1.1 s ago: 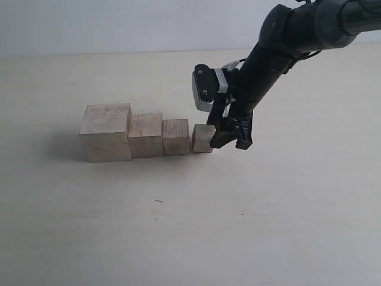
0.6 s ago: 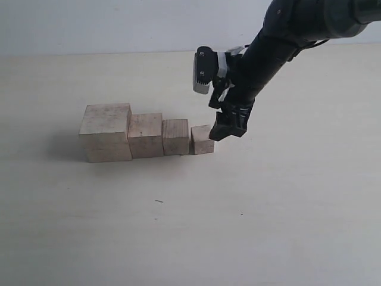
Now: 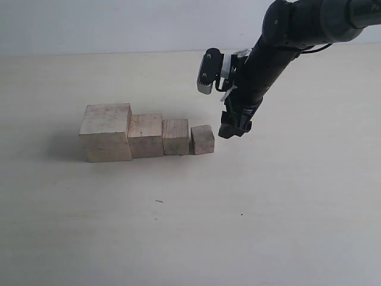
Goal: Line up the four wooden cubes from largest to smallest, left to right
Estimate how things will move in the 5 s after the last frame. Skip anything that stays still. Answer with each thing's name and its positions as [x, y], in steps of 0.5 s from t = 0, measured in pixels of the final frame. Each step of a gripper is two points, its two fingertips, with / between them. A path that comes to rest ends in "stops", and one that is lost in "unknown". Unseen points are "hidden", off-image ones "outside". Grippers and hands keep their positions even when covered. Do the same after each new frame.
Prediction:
robot's right gripper: [223, 136]/[229, 107] [216, 140]/[224, 114] [213, 140]/[221, 116] [222, 133]/[231, 108] [233, 75]/[233, 75] [292, 25]/[293, 25] outside outside outside outside outside

